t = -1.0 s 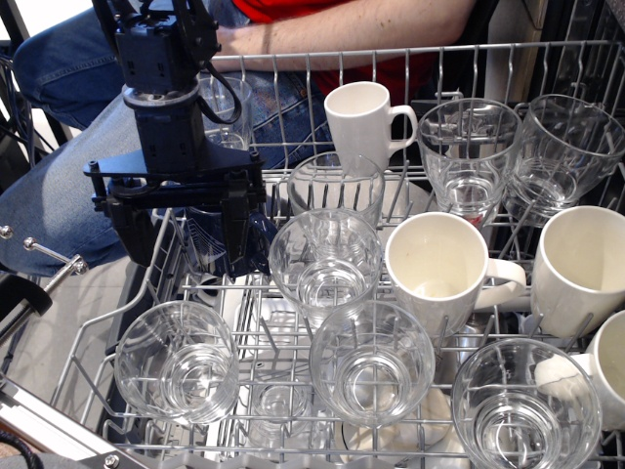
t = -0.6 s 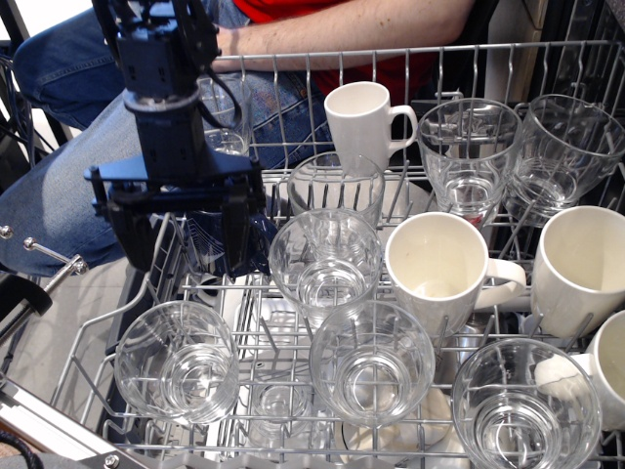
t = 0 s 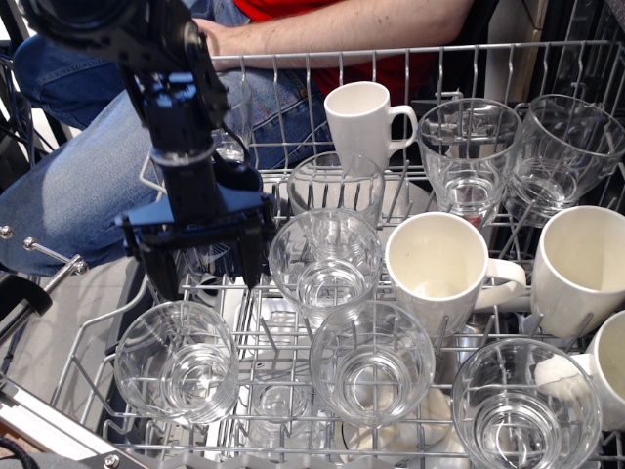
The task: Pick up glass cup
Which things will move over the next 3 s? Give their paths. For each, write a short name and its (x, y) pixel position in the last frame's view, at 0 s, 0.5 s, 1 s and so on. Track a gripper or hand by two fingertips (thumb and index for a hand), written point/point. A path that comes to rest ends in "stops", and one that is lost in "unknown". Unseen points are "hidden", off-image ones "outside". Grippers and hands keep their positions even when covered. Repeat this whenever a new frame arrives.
clear glass cup: (178, 362) (178, 362) (178, 362) (178, 362) (165, 369) (162, 358) (159, 347)
black robot gripper: (171, 299)/(251, 287) (186, 328)/(261, 314) (188, 369)/(262, 353) (197, 396)/(253, 384) (206, 385)/(231, 381) (207, 364)/(233, 363) (207, 343)/(234, 345)
human hand on the left: outside outside (113, 10)/(119, 27) (108, 6)/(122, 21) (109, 2)/(128, 12) outside outside
human hand on the right: (176, 26)/(158, 57) (166, 30)/(150, 59) (154, 38)/(143, 64) (149, 45)/(139, 68) (147, 46)/(139, 68) (159, 38)/(146, 64) (170, 29)/(154, 59)

